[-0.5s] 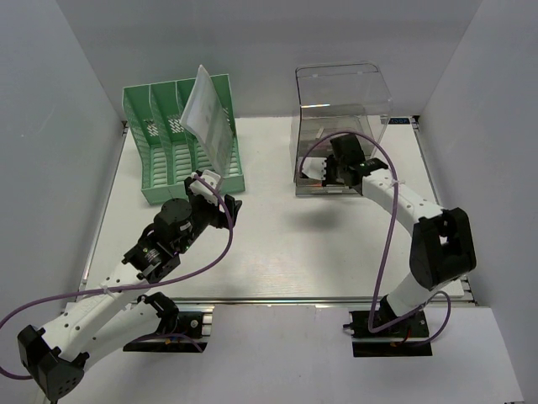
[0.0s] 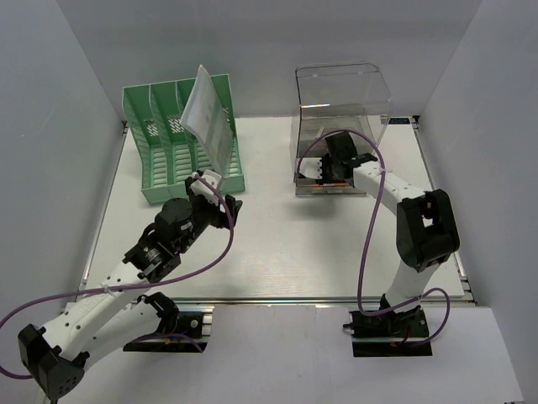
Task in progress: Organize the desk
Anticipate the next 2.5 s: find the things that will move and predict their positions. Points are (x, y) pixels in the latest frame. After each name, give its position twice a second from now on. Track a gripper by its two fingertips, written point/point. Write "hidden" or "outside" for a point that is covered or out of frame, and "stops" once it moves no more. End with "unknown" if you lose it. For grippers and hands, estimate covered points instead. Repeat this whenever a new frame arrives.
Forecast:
clear plastic drawer: (331, 176) (331, 176) (331, 176) (330, 165) (330, 161) (330, 161)
robot's left gripper: (217, 189)/(241, 200) (217, 189)/(241, 200) (219, 189)/(242, 201) (219, 189)/(242, 201) (219, 189)/(242, 201) (228, 194)/(251, 211)
robot's right gripper: (337, 175)/(337, 166) (332, 180)/(332, 180) (333, 199)/(333, 199) (335, 177)/(335, 177) (334, 175)/(334, 175) (325, 181)/(343, 162)

